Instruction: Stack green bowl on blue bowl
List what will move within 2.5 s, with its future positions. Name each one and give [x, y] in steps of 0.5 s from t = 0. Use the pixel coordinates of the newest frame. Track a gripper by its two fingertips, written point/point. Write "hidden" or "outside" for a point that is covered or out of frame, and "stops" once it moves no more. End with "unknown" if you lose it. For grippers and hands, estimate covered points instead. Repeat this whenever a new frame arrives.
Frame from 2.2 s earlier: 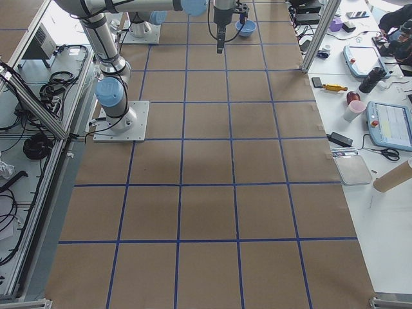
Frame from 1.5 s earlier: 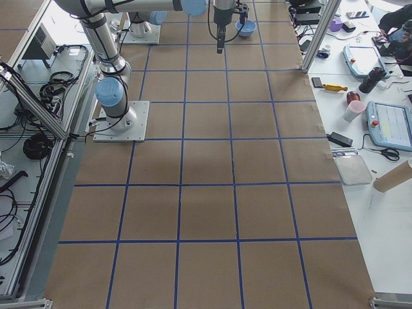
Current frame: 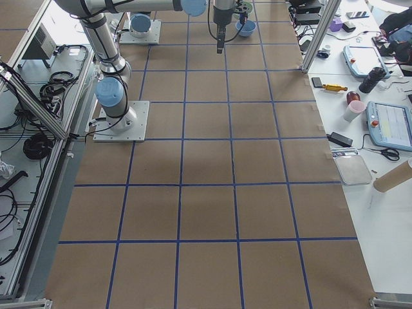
green bowl: [243, 8] [249, 14] [248, 19] [246, 24] stops
right gripper: [242, 5]/[242, 3] [248, 10]/[248, 8] [247, 15]/[247, 12] [245, 20]/[245, 17] outside outside

